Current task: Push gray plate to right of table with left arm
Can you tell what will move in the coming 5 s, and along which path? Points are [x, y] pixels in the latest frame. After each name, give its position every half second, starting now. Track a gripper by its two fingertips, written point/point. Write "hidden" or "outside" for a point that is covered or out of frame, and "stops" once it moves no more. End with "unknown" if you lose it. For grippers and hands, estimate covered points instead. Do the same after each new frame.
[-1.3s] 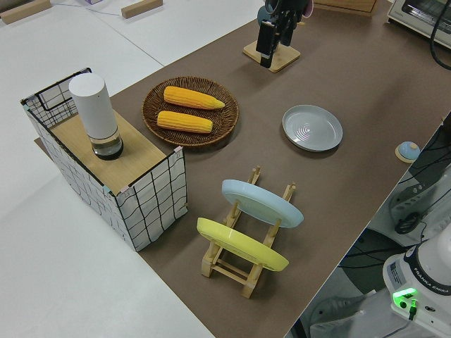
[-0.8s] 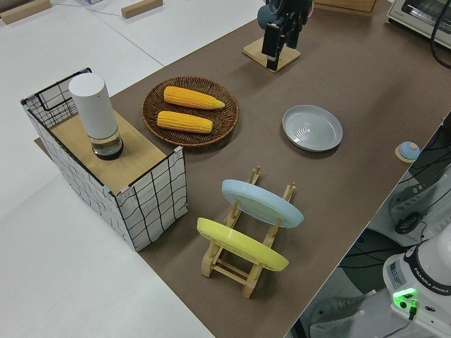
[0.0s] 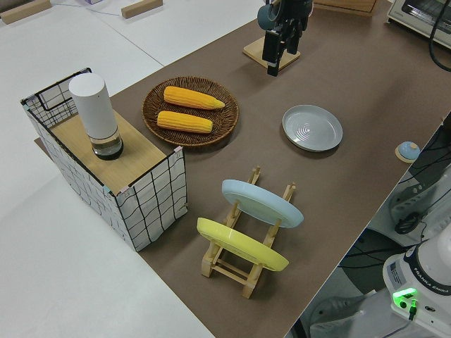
gray plate: [313, 128] [313, 128] [313, 128] [313, 128] [313, 128] [311, 127] [310, 127] [315, 120] [321, 112] [327, 103] [342, 90]
black robot gripper: [273, 75]/[292, 53] [277, 101]/[294, 81] [282, 128]/[296, 109] [290, 143]/[303, 123] [297, 151]/[308, 133] [298, 149]/[305, 138] [299, 147]/[302, 142] [307, 139]/[309, 136] [315, 131]/[317, 128] [323, 123]/[325, 120] [341, 109]/[343, 105]

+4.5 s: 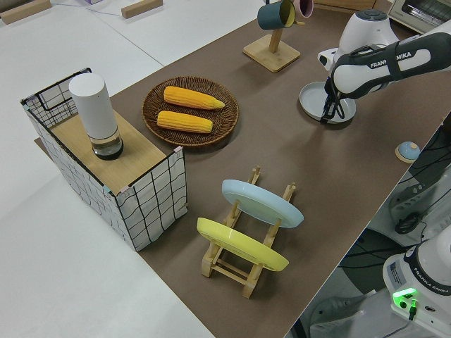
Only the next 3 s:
gray plate: [328, 103] [344, 89] [355, 79] [358, 76] stops
black robot gripper: [323, 123]/[326, 119] [342, 108]/[344, 104] [355, 99]/[358, 93] [357, 97]/[364, 84] [347, 91]/[357, 74] [319, 79]/[333, 61] [291, 66]/[308, 48]

